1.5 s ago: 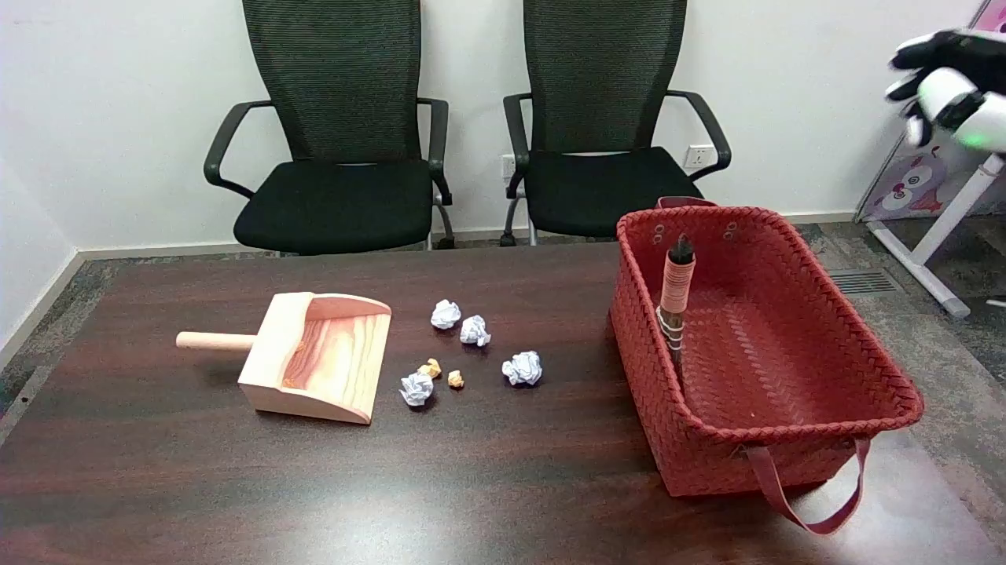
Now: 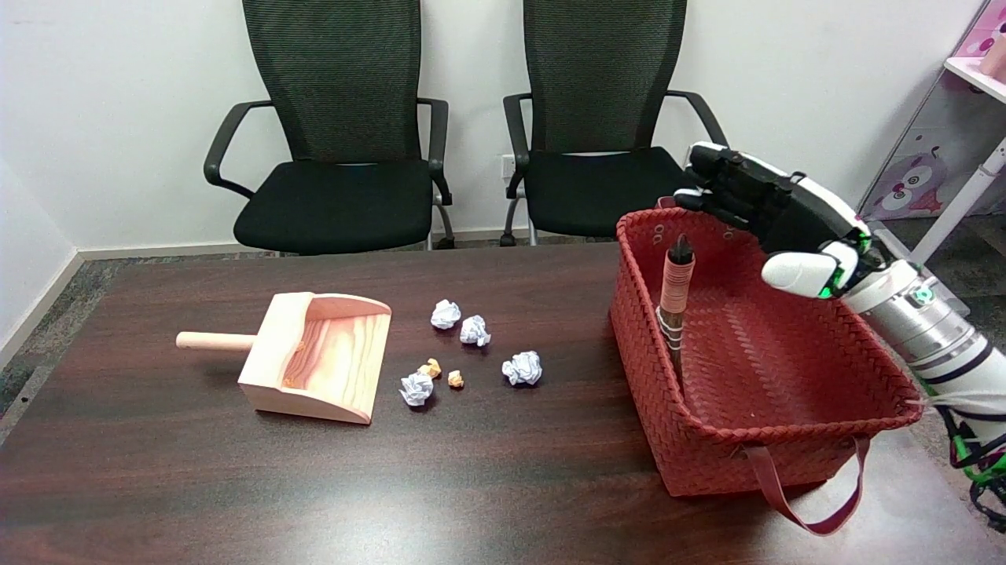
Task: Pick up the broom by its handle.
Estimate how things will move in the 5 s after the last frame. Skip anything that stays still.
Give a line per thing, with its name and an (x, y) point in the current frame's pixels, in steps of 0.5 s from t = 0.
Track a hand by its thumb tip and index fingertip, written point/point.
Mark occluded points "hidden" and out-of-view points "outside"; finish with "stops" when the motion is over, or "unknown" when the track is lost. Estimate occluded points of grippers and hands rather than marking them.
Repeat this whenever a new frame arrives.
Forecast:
small straw broom with pink handle: (673, 336) (673, 336) (673, 336) (673, 336) (673, 336) (674, 336) (674, 336) (674, 333) (682, 309) (693, 272) (703, 217)
black and white robot hand: (765, 273)/(693, 151) (734, 273)/(673, 158) (703, 273)/(653, 165) (671, 279)/(629, 180) (646, 282)/(616, 207) (631, 276)/(624, 242) (616, 271)/(632, 277) (608, 256)/(646, 290) (616, 224)/(654, 264) (638, 168)/(671, 207) (667, 87)/(697, 137)

